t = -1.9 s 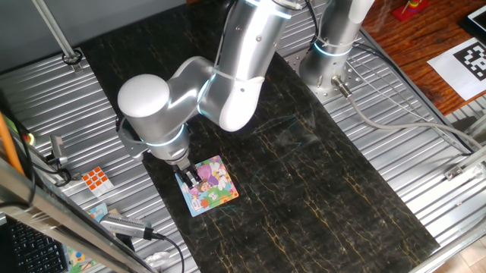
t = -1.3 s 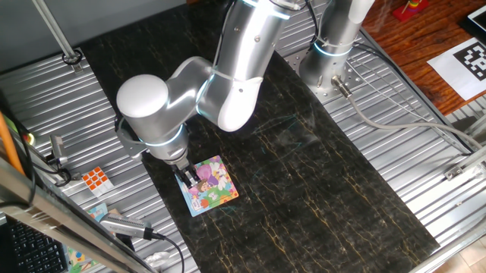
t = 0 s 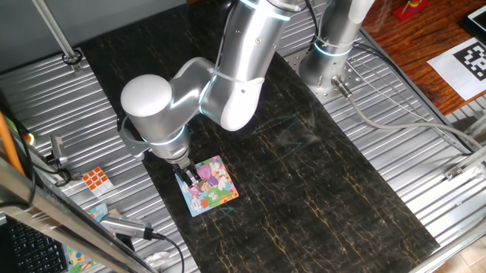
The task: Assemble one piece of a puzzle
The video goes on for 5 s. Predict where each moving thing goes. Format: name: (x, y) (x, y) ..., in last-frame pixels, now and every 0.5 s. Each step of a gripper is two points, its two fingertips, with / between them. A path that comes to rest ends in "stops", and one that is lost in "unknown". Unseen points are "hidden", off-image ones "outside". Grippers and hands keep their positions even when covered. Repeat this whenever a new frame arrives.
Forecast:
gripper: (191, 183)/(191, 183) (192, 183)/(192, 183) (192, 183)/(192, 183) (192, 182)/(192, 182) (192, 182)/(192, 182) (192, 181)/(192, 181) (191, 182)/(191, 182) (194, 179)/(194, 179) (203, 178)/(203, 178) stops

